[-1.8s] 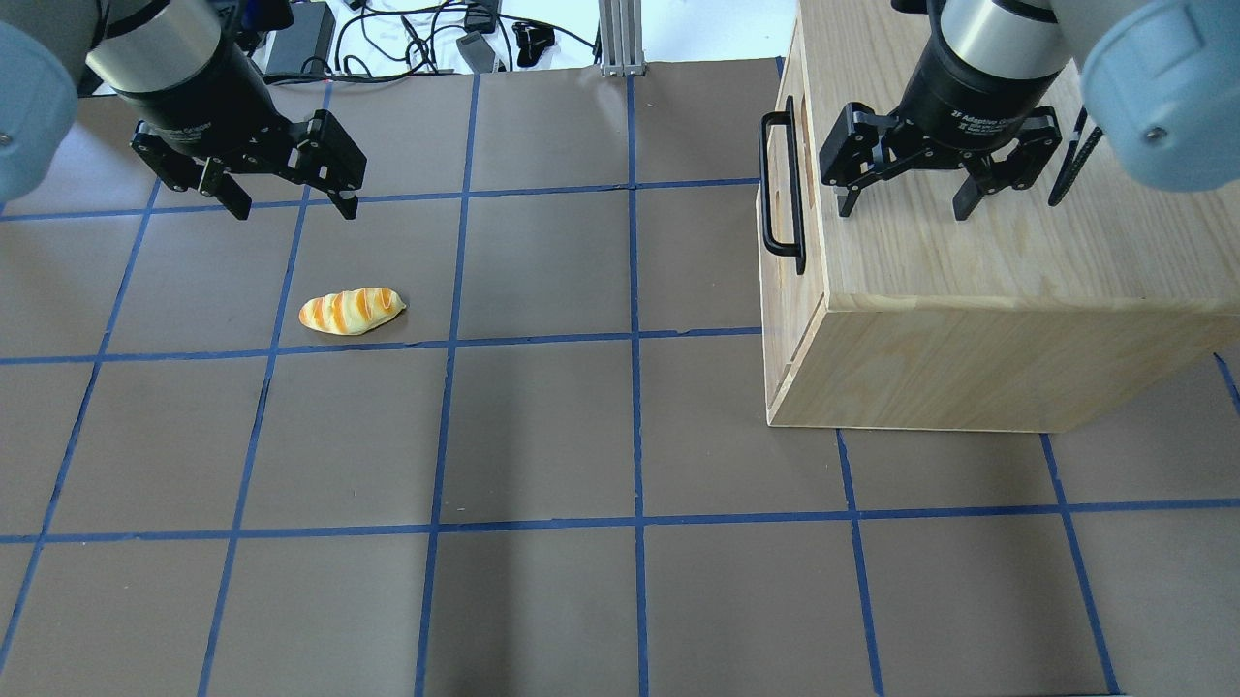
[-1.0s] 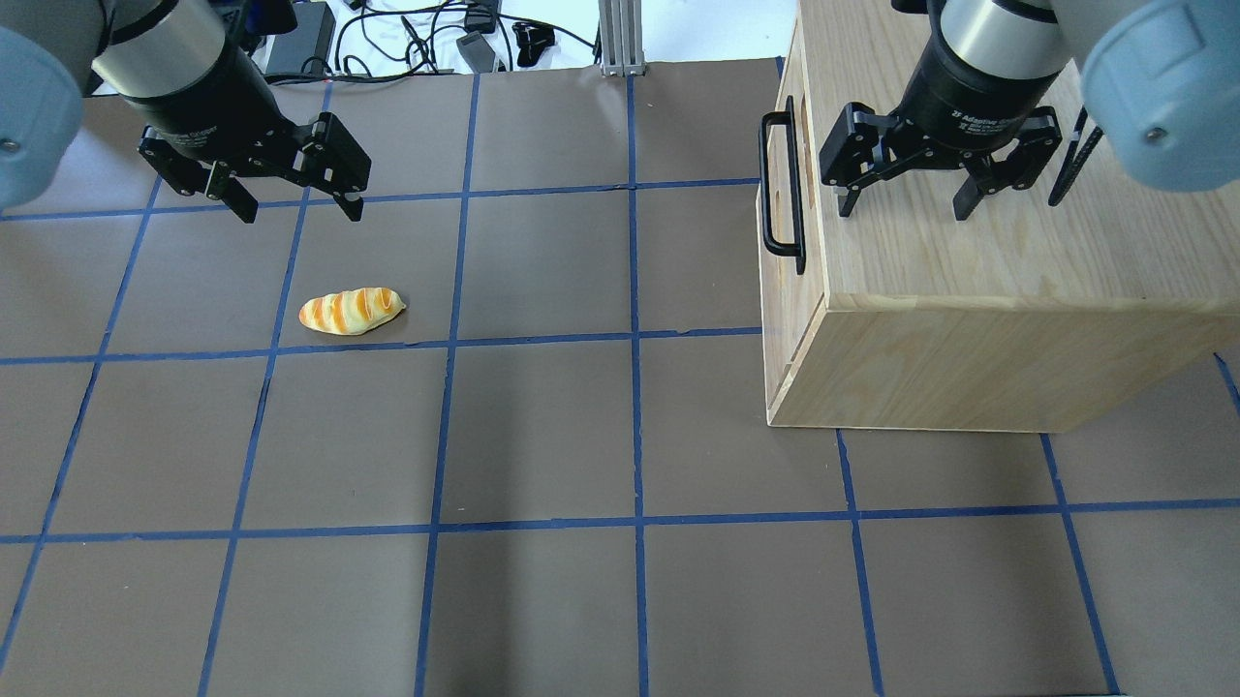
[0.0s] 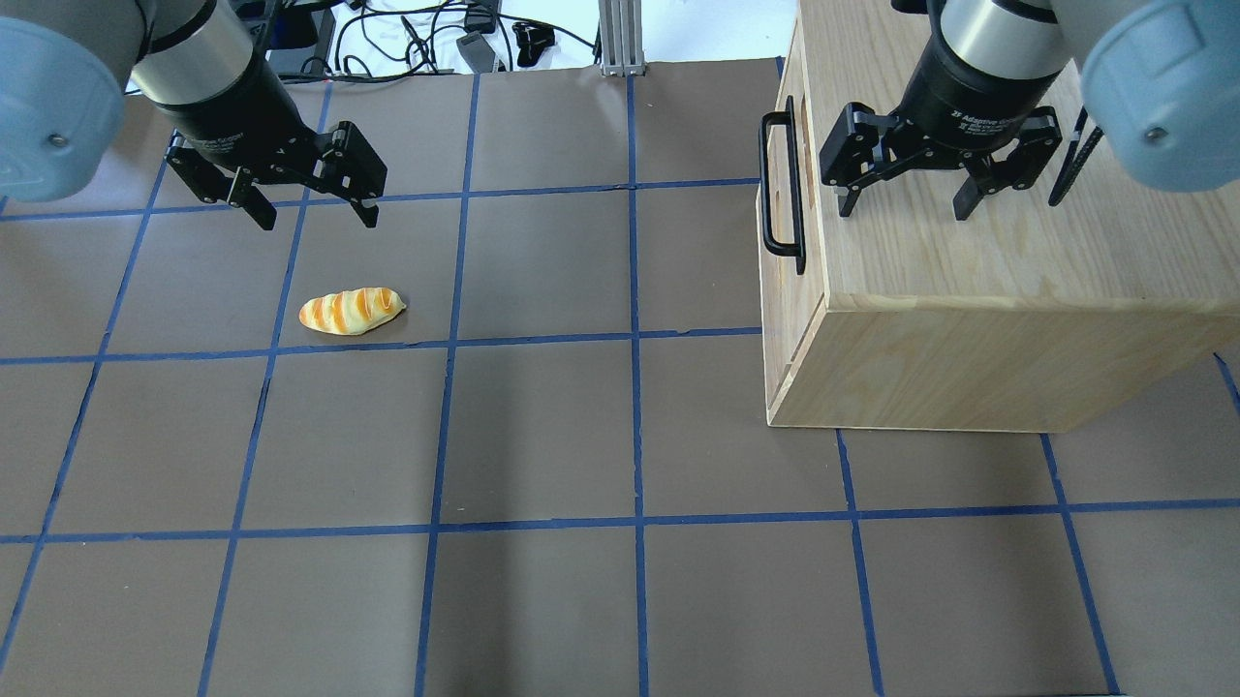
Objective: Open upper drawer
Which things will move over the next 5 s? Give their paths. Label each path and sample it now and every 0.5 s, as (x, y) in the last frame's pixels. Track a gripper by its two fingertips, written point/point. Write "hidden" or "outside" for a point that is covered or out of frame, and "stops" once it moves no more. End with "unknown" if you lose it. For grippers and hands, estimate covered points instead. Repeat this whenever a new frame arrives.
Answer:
wooden upper drawer with black handle: (914, 184) (914, 184) (914, 184) (914, 184) (914, 184) (914, 184) (914, 184) (913, 184) (908, 184) (899, 184) (886, 184)
robot's left gripper: (277, 222)/(371, 219) (357, 192)/(447, 182) (473, 160)/(555, 143) (572, 171)/(652, 148) (627, 183)/(707, 151) (667, 192)/(747, 159) (687, 205)/(768, 173) (689, 213)/(769, 182) (687, 217)/(767, 187) (678, 213)/(757, 185) (663, 203)/(742, 178)

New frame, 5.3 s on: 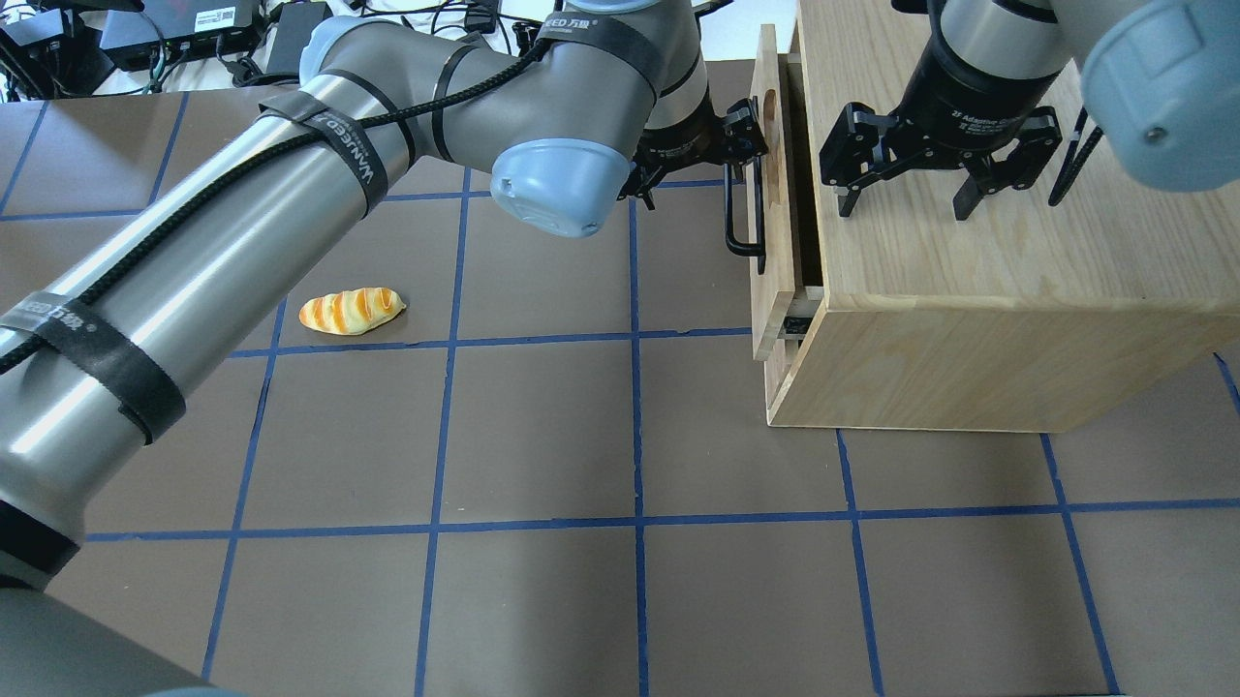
wooden upper drawer with black handle: (878, 184) (863, 184) (844, 186) (817, 186) (793, 186) (765, 188) (748, 188) (730, 188) (710, 188) stops
robot's left gripper: (654, 202)/(733, 177) (639, 203)/(719, 180) (620, 203)/(700, 179) (595, 191)/(674, 166) (576, 185)/(654, 161) (552, 179)/(630, 153) (535, 177)/(612, 151) (522, 174)/(599, 148) (502, 170)/(579, 143) (490, 170)/(568, 140) (459, 151)/(541, 123)

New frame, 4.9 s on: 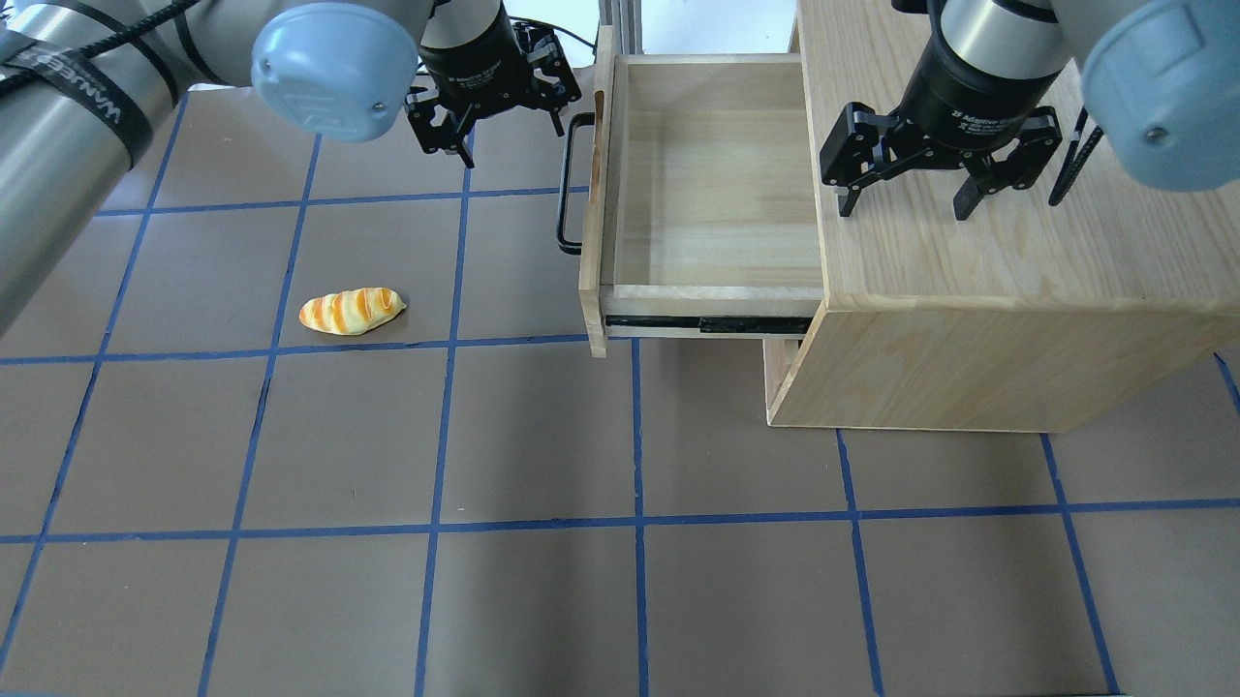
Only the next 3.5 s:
robot's left gripper: (473, 160)/(554, 130) (352, 117)/(444, 102) (271, 136)/(368, 127) (228, 164)/(324, 163) (248, 192)/(343, 191) (251, 205)/(346, 203) stops

